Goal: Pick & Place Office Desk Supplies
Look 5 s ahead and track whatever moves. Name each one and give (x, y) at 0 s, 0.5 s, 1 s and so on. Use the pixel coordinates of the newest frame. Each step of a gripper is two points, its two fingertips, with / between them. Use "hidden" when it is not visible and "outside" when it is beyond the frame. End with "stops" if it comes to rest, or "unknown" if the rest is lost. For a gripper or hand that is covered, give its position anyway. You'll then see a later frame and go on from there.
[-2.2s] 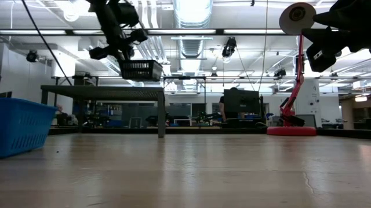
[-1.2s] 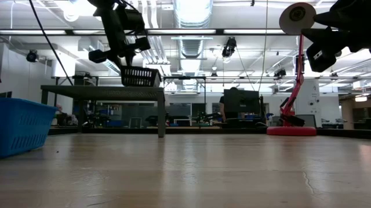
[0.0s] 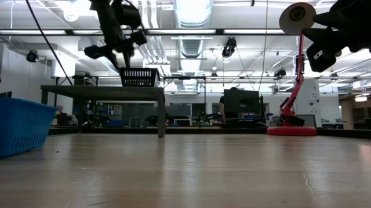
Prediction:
blue plastic basket: (10, 127) (10, 127) (10, 127) (10, 127) (10, 127) (10, 127) (10, 127) (13, 127) (26, 112) (38, 76) (43, 48)
robot's left gripper: (119, 73)/(128, 71) (87, 48)/(94, 44) (54, 48)/(57, 42) (43, 88)/(42, 84) (37, 108)/(31, 105) (34, 124)/(28, 124) (32, 124)/(31, 124) (37, 124)/(36, 124) (57, 112)/(57, 112) (52, 84)/(53, 84) (41, 65)/(42, 65)

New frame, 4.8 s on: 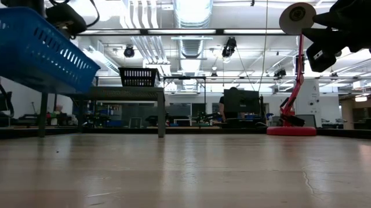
black plastic basket: (139, 77) (139, 77) (139, 77) (139, 77) (140, 77) (141, 77) (143, 77) (147, 77) stops
blue plastic basket: (38, 53) (48, 41) (68, 50) (87, 65) (99, 73) (104, 72) (107, 75) (110, 77) stops
robot's left gripper: (39, 75)/(40, 75) (46, 52)/(48, 52) (59, 54)/(60, 54) (81, 70)/(82, 70) (92, 79)/(93, 78) (97, 70)/(98, 70) (99, 79)/(99, 79) (103, 81)/(104, 81) (101, 82)/(107, 80) (91, 74)/(98, 73) (91, 61)/(98, 59)

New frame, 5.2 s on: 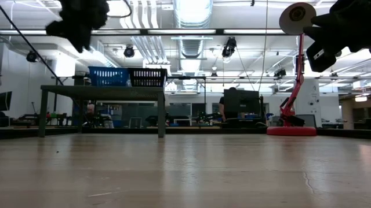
yellow plastic basket: hidden hidden hidden hidden hidden hidden hidden hidden hidden (24, 54) (62, 40)
robot's left gripper: (82, 55)/(88, 51) (19, 17)/(20, 9) outside outside outside outside outside outside outside outside (46, 47)/(46, 47)

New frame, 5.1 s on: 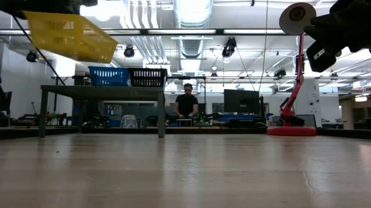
yellow plastic basket: (70, 37) (86, 41) (85, 44) (81, 51) (78, 54) (75, 57) (73, 63) (70, 69) (68, 74) stops
robot's left gripper: (56, 44)/(56, 44) (73, 45)/(74, 45) (70, 44)/(70, 44) (67, 53)/(67, 53) (62, 58)/(63, 58) (61, 56)/(61, 56) (52, 69)/(52, 70) (55, 74)/(56, 74) (55, 77)/(59, 77) (50, 72)/(61, 73) (63, 46)/(73, 45)

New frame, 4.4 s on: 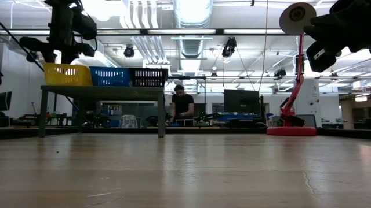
robot's left gripper: (51, 75)/(61, 76) (60, 53)/(70, 53) (99, 4)/outside outside outside (110, 4)/(110, 4) (91, 20)/(91, 20) (94, 32)/(94, 32) (95, 44)/(95, 44) (96, 60)/(96, 60) (96, 60)/(96, 60)

